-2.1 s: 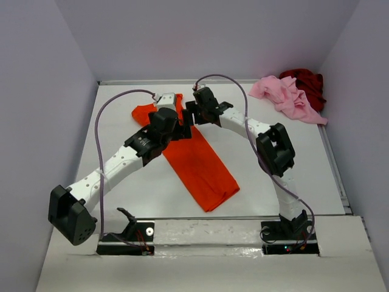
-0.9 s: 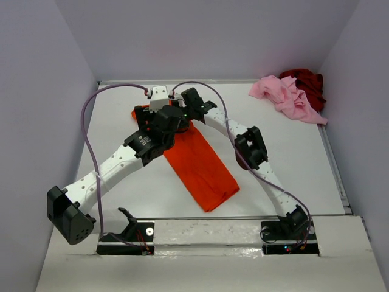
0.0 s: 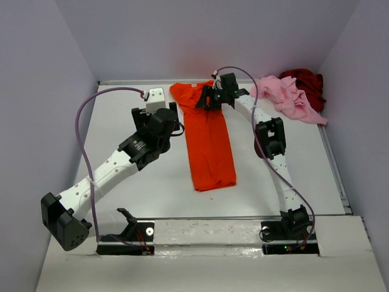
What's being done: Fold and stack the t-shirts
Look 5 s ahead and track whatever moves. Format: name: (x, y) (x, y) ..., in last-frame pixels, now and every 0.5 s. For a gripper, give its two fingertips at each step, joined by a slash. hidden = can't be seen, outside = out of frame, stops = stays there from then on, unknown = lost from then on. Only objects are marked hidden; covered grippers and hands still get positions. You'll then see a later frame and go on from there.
left gripper: (134, 109)/(173, 103) (140, 110)/(177, 105) (156, 122)/(188, 119) (185, 152)/(193, 169) (200, 167)/(190, 175) (205, 173)/(191, 178) (198, 180)/(183, 185) (206, 180)/(192, 186) (208, 184)/(198, 188) (205, 186)/(198, 189) (203, 188)/(199, 190)
right gripper: (196, 107)/(209, 109) (200, 109)/(213, 111) (218, 116)/(234, 122) (233, 161)/(247, 165) (235, 172)/(248, 177) (231, 175)/(243, 179) (228, 172)/(240, 177) (227, 171)/(237, 176) (228, 173)/(236, 177) (230, 179)/(237, 183) (232, 182)/(237, 185)

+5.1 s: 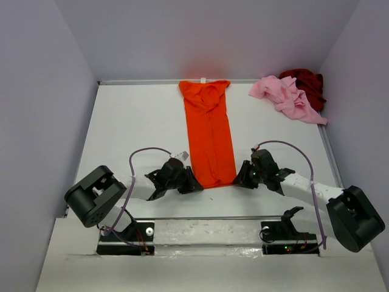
orange t-shirt: (208, 132) (209, 133) (209, 136) (209, 136) (208, 128) (206, 124) (205, 123) (205, 121) (205, 120) stops
left gripper: (203, 188)/(199, 190) (203, 189)/(200, 191) (201, 193)/(199, 194) (198, 185)/(196, 187) (194, 163)/(192, 166) (191, 147)/(189, 149) (190, 138)/(188, 140) (194, 128)/(192, 130) (195, 124)/(189, 128) (195, 120)/(186, 125) (194, 118)/(182, 125)
right gripper: (233, 182)/(237, 185) (234, 183)/(236, 184) (237, 184)/(239, 185) (237, 180)/(239, 182) (233, 164)/(235, 166) (228, 149)/(230, 151) (223, 135)/(225, 137) (221, 128)/(223, 130) (220, 125)/(225, 127) (219, 122)/(228, 125) (215, 119)/(227, 121)

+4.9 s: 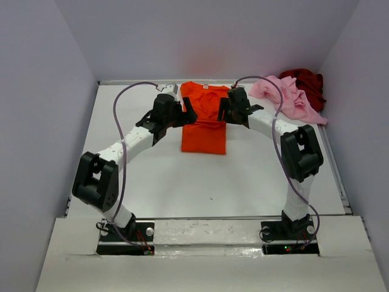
left gripper: (196, 116)/(184, 123) (188, 123)/(174, 131) (189, 125)/(174, 132) (188, 124)/(174, 131) (195, 134)/(180, 140) (195, 145)/(181, 150) (199, 149)/(184, 155) (197, 151)/(182, 156) (187, 142)/(174, 149) (191, 142)/(179, 146) (187, 143)/(181, 146)
right gripper: (219, 120)/(230, 122) (201, 117)/(213, 118) (193, 128)/(205, 127) (193, 134)/(205, 134) (199, 129)/(210, 129) (199, 124)/(210, 124) (198, 119)/(210, 119) (209, 119)/(221, 120) (219, 151)/(231, 153) (216, 147)/(227, 149) (218, 144)/(224, 146)

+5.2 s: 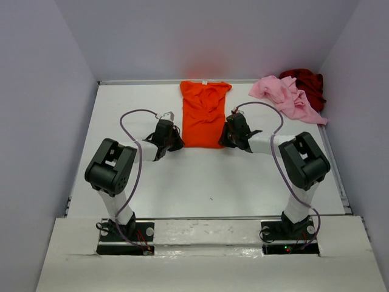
orange t-shirt: (204, 114) (209, 126) (214, 142) (222, 142) (221, 141) (221, 140) (222, 136) (224, 134) stops
left gripper: (184, 144)/(182, 146) (190, 156)/(188, 158) (197, 172)/(195, 174) (193, 153)/(191, 155) (199, 136)/(197, 138) (205, 120)/(204, 121) (206, 117)/(202, 119) (205, 117)/(196, 122) (204, 119)/(190, 124) (204, 127)/(190, 133) (204, 135)/(190, 141)
right gripper: (219, 143)/(223, 145) (225, 158)/(227, 159) (231, 175)/(233, 177) (239, 152)/(241, 155) (237, 146)/(239, 148) (234, 140)/(237, 142) (234, 135)/(238, 137) (234, 131)/(241, 134) (233, 125)/(245, 131) (227, 124)/(239, 129) (223, 125)/(235, 129)

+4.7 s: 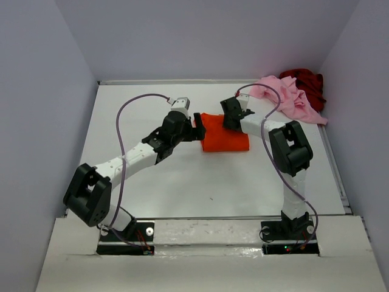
left gripper: (205, 132)/(190, 138) (204, 137)/(190, 143) (216, 127)/(202, 131) (220, 123)/(206, 127) (219, 123)/(206, 128) (219, 123)/(206, 128) (218, 125)/(205, 129) (214, 124)/(201, 129) (208, 111)/(195, 119) (206, 127)/(192, 134) (205, 136)/(191, 143)
right gripper: (224, 126)/(235, 130) (223, 125)/(235, 128) (231, 130)/(243, 134) (231, 131)/(243, 134) (228, 127)/(240, 130) (229, 121)/(240, 125) (234, 113)/(245, 117) (235, 108)/(247, 112) (222, 134)/(235, 136) (217, 140)/(229, 142) (216, 142)/(224, 144)

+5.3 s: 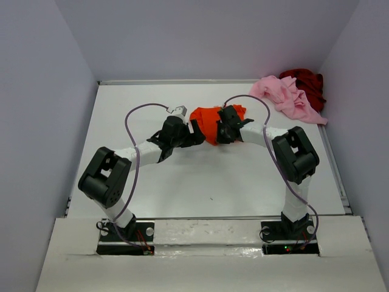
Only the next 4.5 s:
left gripper: (205, 138)/(191, 144) (206, 138)/(192, 144) (205, 136)/(192, 141) (201, 128)/(189, 136) (204, 126)/(194, 134) (208, 126)/(198, 134) (210, 124)/(199, 133) (209, 123)/(199, 131) (206, 124)/(201, 129) (204, 125)/(202, 127)

